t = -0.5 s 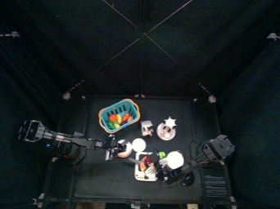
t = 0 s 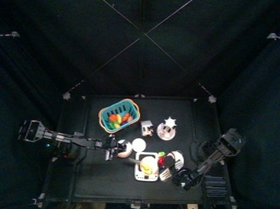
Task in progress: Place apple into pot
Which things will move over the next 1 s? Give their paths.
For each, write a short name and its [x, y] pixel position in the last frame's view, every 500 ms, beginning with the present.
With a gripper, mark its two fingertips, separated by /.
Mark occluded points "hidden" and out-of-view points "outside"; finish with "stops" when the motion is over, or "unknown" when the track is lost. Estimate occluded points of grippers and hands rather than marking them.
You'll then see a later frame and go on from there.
red apple: [162, 161] [172, 161] [174, 163]
right gripper: [159, 164]/[165, 158] [168, 162]/[175, 158] [170, 164]/[177, 161]

